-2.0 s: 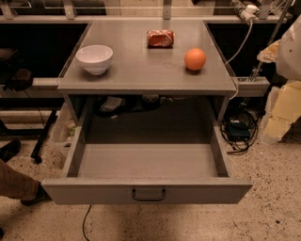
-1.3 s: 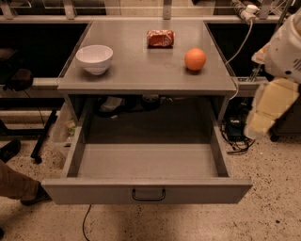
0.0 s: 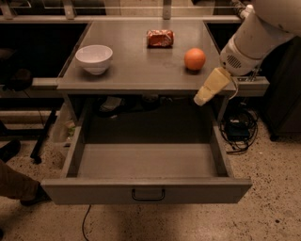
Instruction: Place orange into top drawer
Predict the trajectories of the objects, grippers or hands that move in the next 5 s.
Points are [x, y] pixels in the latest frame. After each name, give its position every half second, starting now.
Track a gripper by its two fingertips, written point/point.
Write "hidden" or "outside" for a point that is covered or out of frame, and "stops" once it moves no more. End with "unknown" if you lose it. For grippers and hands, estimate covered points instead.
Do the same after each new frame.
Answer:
orange: [195, 59] [195, 59] [195, 59] [195, 59] [195, 59] [195, 59] [195, 59] [195, 59] [195, 59] [192, 59] [184, 60]
robot gripper with yellow padded fingers: [198, 102]/[199, 95] [205, 98]/[206, 91] [206, 88]/[206, 81] [206, 88]/[207, 81] [203, 81]/[204, 75] [189, 68]/[191, 62] [178, 58]/[180, 54] [172, 59]/[174, 54] [168, 58]/[171, 54] [167, 58]/[170, 53] [172, 61]/[175, 53]

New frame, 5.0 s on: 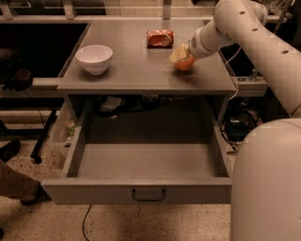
orange: [184, 60] [183, 59] [184, 61] [196, 60] [210, 64] [202, 73] [195, 81] [189, 86] [174, 114] [163, 138] [158, 145]
robot gripper with yellow padded fingers: [172, 61]/[175, 53] [172, 61]/[175, 54] [173, 63]/[176, 55] [185, 63]/[188, 55] [198, 68]/[200, 59] [190, 77]/[193, 68] [182, 87]/[185, 77] [176, 92]/[179, 82] [164, 121]/[166, 110] [154, 146]/[156, 135] [150, 154]/[151, 143]

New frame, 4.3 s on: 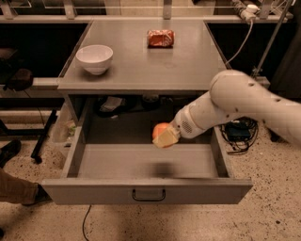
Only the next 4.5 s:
orange: [164, 135] [160, 143] [155, 151] [153, 153] [154, 151] [162, 161] [175, 157] [191, 151] [198, 149] [200, 150]
robot gripper with yellow padded fingers: [155, 143]/[157, 132] [151, 151]/[153, 140] [147, 159]/[149, 148] [145, 162]/[147, 151] [146, 159]/[147, 148] [145, 163]/[147, 156] [147, 162]/[150, 154] [157, 153]/[159, 145] [174, 141]/[177, 134] [189, 133]/[192, 125]

